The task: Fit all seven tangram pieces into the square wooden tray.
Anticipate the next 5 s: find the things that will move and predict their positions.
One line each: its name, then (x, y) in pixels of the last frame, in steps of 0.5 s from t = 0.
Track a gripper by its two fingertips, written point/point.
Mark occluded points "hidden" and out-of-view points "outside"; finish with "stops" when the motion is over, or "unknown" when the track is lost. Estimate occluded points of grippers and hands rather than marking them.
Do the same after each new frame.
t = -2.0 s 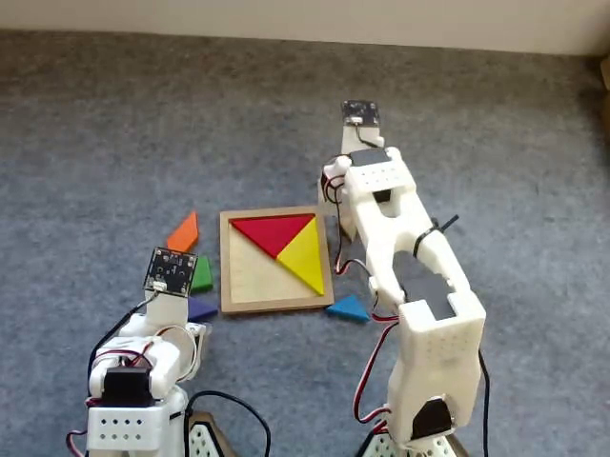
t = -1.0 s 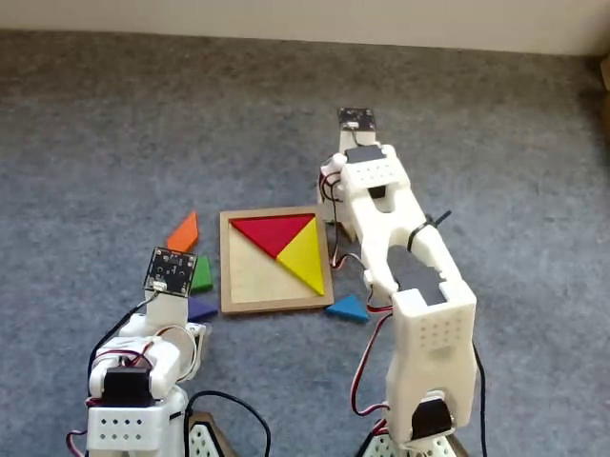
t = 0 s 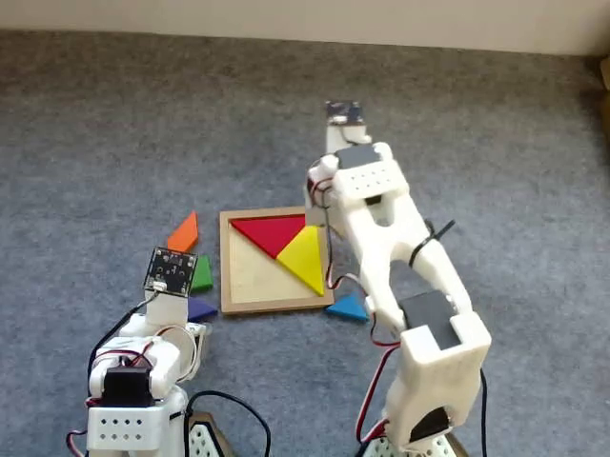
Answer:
small brown triangle: hidden hidden hidden hidden (297, 250) (293, 259) (285, 273) (278, 286) hidden hidden hidden
right gripper: (325, 223)/(351, 221) (288, 251)/(313, 245) (286, 257)/(310, 249) (281, 254)/(305, 245) (292, 244)/(316, 238) (293, 251)/(318, 244) (293, 257)/(317, 248) (293, 263)/(316, 252) (267, 302)/(293, 284) (258, 313)/(285, 293) (257, 308)/(279, 289)

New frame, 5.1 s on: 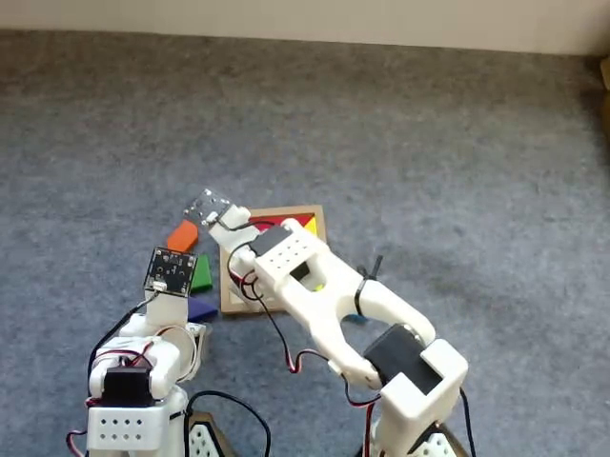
right gripper: (257, 307)/(278, 288) (265, 302)/(278, 283) (272, 297)/(278, 277) (276, 290)/(284, 272) (276, 279)/(295, 271) (276, 271)/(298, 277) (272, 271)/(292, 285) (264, 259)/(298, 270) (252, 264)/(290, 266) (261, 271)/(295, 271) (259, 279)/(293, 278)

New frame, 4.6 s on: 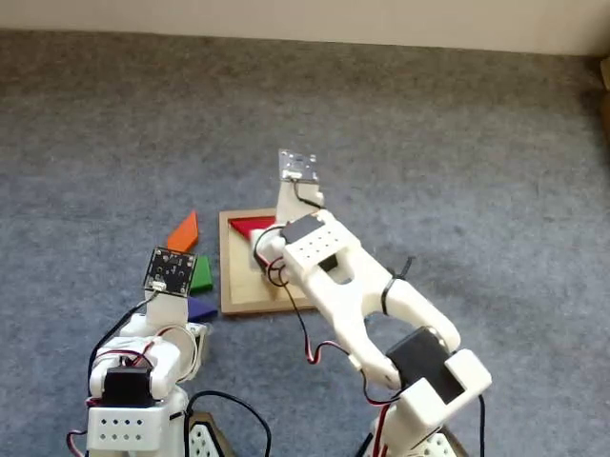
square wooden tray: (274, 259) (274, 259) (274, 259) (274, 262) (281, 273) stops
large red triangle: (274, 232) (274, 232) (274, 232) (272, 234) (272, 245) stops
small brown triangle: (275, 283) hidden hidden hidden hidden (316, 300) stops
small light blue triangle: (348, 308) (348, 308) (348, 308) (348, 308) hidden hidden hidden (358, 315) hidden hidden hidden
right gripper: (264, 271)/(296, 272) (258, 281)/(292, 280) (252, 290)/(287, 288) (250, 297)/(285, 294) (278, 302)/(304, 297) (288, 295)/(313, 288) (310, 292)/(337, 281) (336, 289)/(366, 276) (347, 312)/(376, 294) (347, 334)/(374, 311) (349, 336)/(374, 314)

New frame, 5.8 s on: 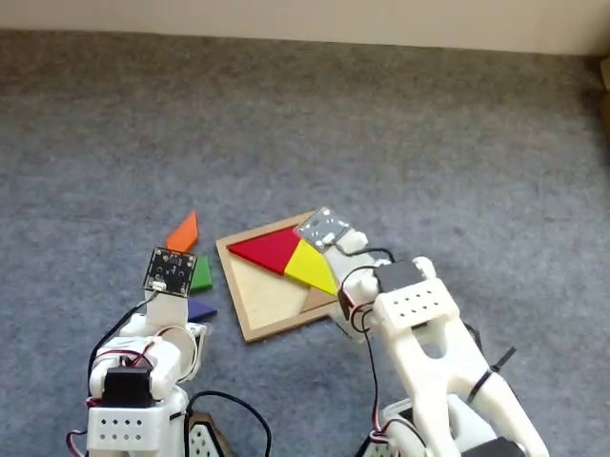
right gripper: (354, 334)/(376, 315) (292, 314)/(315, 300) (260, 294)/(283, 283) (254, 289)/(277, 277) (242, 290)/(276, 273) (235, 300)/(268, 283) (238, 288)/(270, 271) (268, 268)/(301, 255) (318, 264)/(352, 257) (349, 266)/(376, 266) (360, 283)/(385, 284)

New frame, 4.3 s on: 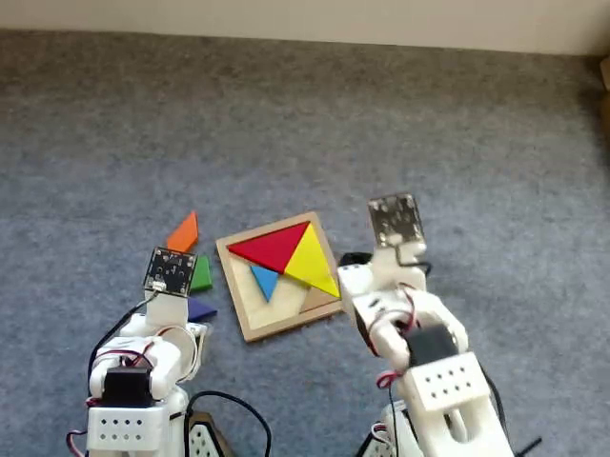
left gripper: (183, 324)/(173, 323) (183, 324)/(173, 323) (183, 324)/(173, 323) (173, 318)/(162, 316) (182, 307)/(156, 304) (208, 296)/(157, 292) (217, 287)/(161, 284) (214, 280)/(166, 278) (212, 273)/(171, 273) (211, 269)/(170, 268) (233, 278)/(194, 272)
right gripper: (347, 260)/(376, 258) (352, 276)/(376, 277) (374, 293)/(399, 295) (382, 303)/(408, 306) stops

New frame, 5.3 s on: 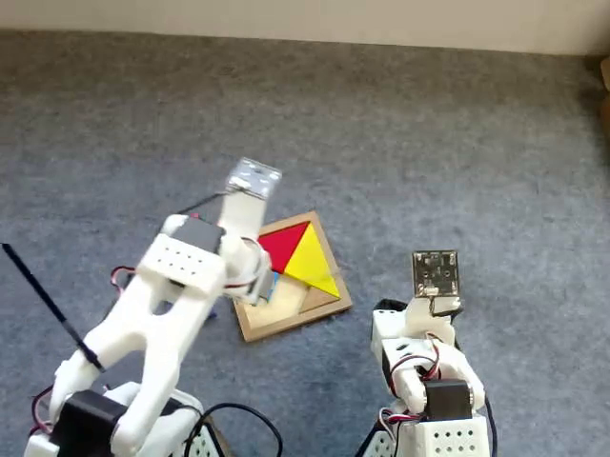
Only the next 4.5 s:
left gripper: (267, 295)/(232, 284) (282, 295)/(248, 283) (297, 294)/(265, 283) (285, 296)/(258, 287) (273, 298)/(250, 291) (264, 293)/(243, 288) (263, 288)/(241, 282) (265, 292)/(245, 286) (267, 293)/(250, 286) (269, 290)/(253, 283)

